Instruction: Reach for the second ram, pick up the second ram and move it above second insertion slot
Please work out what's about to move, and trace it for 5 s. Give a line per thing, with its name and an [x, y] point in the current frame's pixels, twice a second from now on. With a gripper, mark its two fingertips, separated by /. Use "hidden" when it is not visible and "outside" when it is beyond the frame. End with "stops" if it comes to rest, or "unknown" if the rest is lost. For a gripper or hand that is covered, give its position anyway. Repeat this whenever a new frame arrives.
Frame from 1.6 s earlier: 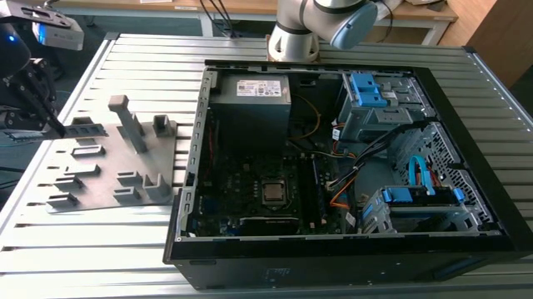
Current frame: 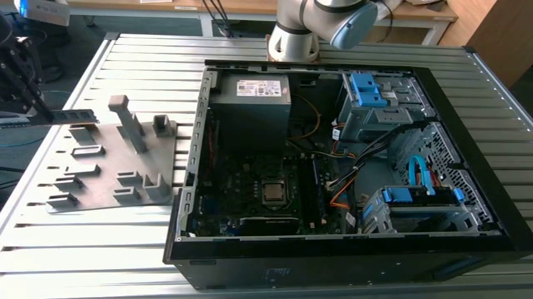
RAM stick: [41, 120] [37, 114] [33, 109] [35, 106] [40, 106] [51, 106] [60, 107] [67, 107] [78, 107] [88, 107] [98, 107]
gripper: [45, 118]/[44, 120] [39, 111]/[38, 113] [36, 107]/[35, 109] [36, 107]/[35, 109] [45, 107]/[44, 109] [55, 107]/[54, 110] [64, 108]/[63, 110] [73, 108]/[72, 110] [83, 108]/[82, 110] [94, 108]/[93, 110] [104, 108]/[103, 111]

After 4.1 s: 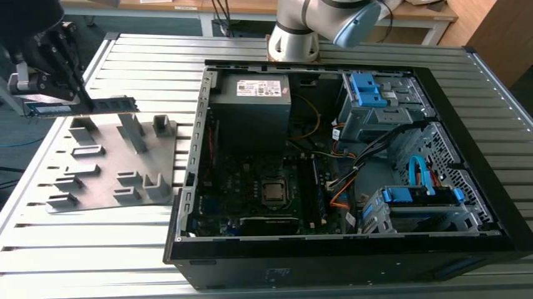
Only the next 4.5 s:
RAM stick: [80, 107] [90, 107] [101, 107] [112, 108] [122, 108] [132, 108] [142, 108] [151, 108] [160, 108] [171, 109]
gripper: [85, 108]/[84, 110] [96, 108]/[95, 110] [106, 108]/[105, 111] [116, 109]/[115, 111] [125, 109]/[125, 111] [135, 109]/[134, 111] [144, 109]/[144, 111] [153, 109]/[153, 112] [162, 110]/[162, 112] [172, 110]/[171, 112]

